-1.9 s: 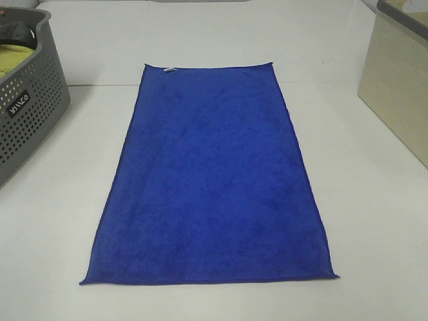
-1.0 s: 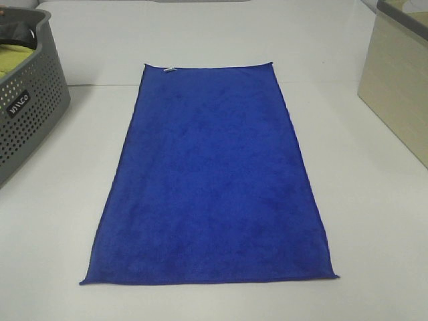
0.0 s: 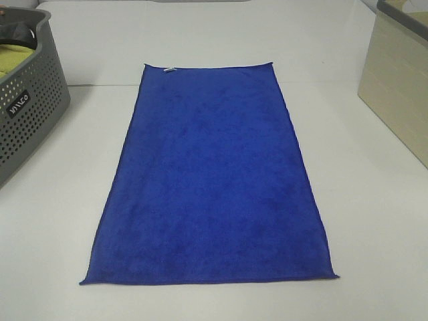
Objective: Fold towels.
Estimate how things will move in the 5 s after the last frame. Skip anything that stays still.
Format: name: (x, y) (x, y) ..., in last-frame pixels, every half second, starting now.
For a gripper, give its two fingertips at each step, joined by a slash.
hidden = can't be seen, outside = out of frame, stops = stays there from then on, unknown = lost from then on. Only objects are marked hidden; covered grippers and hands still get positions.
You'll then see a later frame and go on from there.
left gripper: outside outside outside outside outside outside (68, 229)/(36, 249) (77, 234)/(48, 253) (98, 240)/(71, 257) (122, 240)/(97, 255) (132, 235)/(111, 249)
right gripper: outside outside outside outside outside outside (364, 206)/(418, 223) (349, 211)/(399, 228) (329, 220)/(374, 239) (316, 230)/(356, 248) (290, 234)/(321, 249)

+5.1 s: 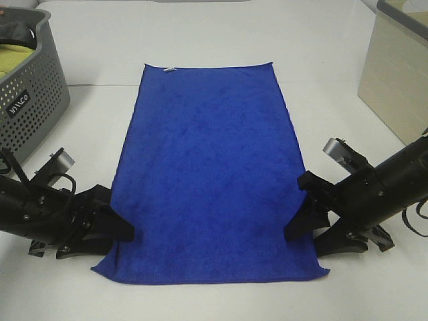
blue towel: (210, 182) (210, 183) (207, 197) (205, 204) (208, 164) (208, 140) (202, 125) (201, 121) (202, 118) (202, 123) (202, 126)
left gripper: (133, 234)/(112, 248) (119, 245)/(115, 251) (98, 277)/(94, 284) (91, 284)/(87, 291) (109, 177)/(106, 183) (126, 97)/(123, 101) (128, 66)/(125, 70) (129, 66)/(125, 70) (130, 69)/(125, 72) (140, 71)/(126, 74) (141, 97)/(115, 104)
right gripper: (286, 235)/(316, 249) (302, 247)/(309, 251) (322, 255)/(328, 260) (332, 255)/(336, 261) (325, 154)/(329, 159) (296, 90)/(300, 94) (280, 76)/(284, 79) (270, 72)/(275, 75) (267, 75)/(272, 78) (260, 71)/(282, 77) (261, 78)/(292, 86)

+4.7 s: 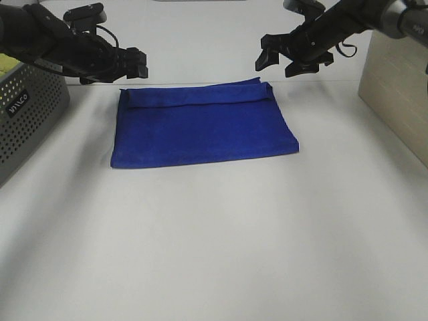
blue towel: (202, 126) (202, 126) (202, 126) (202, 126) (202, 127) (202, 129) (202, 134) (210, 164) (209, 157) (204, 134) (204, 132)
left gripper: (144, 72)/(127, 75) (139, 109)/(109, 119) (137, 133)/(101, 145) (139, 137)/(104, 147) (139, 139)/(109, 148) (135, 150)/(119, 154) (131, 163)/(127, 164) (127, 196)/(122, 197) (127, 171)/(122, 172) (129, 122)/(125, 123) (138, 118)/(130, 119)
right gripper: (257, 69)/(287, 76) (263, 83)/(295, 92) (270, 104)/(304, 115) (273, 121)/(307, 130) (273, 129)/(302, 136) (274, 136)/(290, 140) (278, 148)/(282, 148) (298, 187)/(303, 186) (295, 166)/(300, 165) (282, 118)/(286, 118) (273, 118)/(281, 119)

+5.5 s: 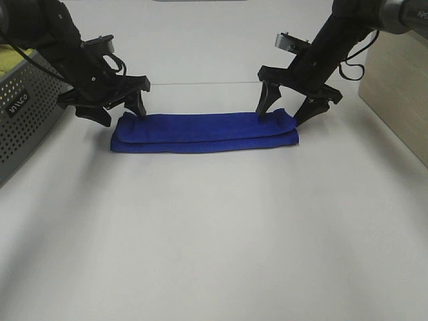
blue towel: (204, 132) (204, 133) (197, 133) (190, 133) (175, 127) (183, 124) (204, 127) (210, 127) (213, 128) stops
left gripper: (143, 116)/(109, 125) (140, 132)/(107, 139) (132, 130)/(110, 134) (123, 126)/(113, 128) (118, 100)/(113, 101) (159, 86)/(154, 86) (219, 92)/(209, 99) (231, 65)/(209, 79) (195, 35)/(171, 48) (166, 29)/(143, 41) (166, 36)/(142, 48)
right gripper: (258, 116)/(294, 124) (263, 114)/(301, 123) (263, 114)/(301, 122) (263, 113)/(301, 121) (263, 114)/(302, 122) (264, 117)/(302, 125) (262, 116)/(300, 125) (258, 101)/(296, 112) (211, 83)/(249, 100) (179, 87)/(216, 107) (212, 105)/(246, 121)

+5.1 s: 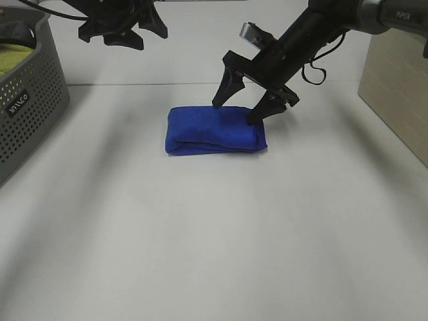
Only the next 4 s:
left gripper: (166, 37)/(142, 49) (161, 50)/(136, 59) (125, 41)/(94, 40) (78, 38)/(47, 31) (5, 62)/(0, 70) outside outside outside outside
right gripper: (216, 107)/(250, 123) (226, 111)/(258, 125) (264, 90)/(306, 99) (312, 80)/(362, 84) (395, 132)/(427, 139) outside outside outside outside

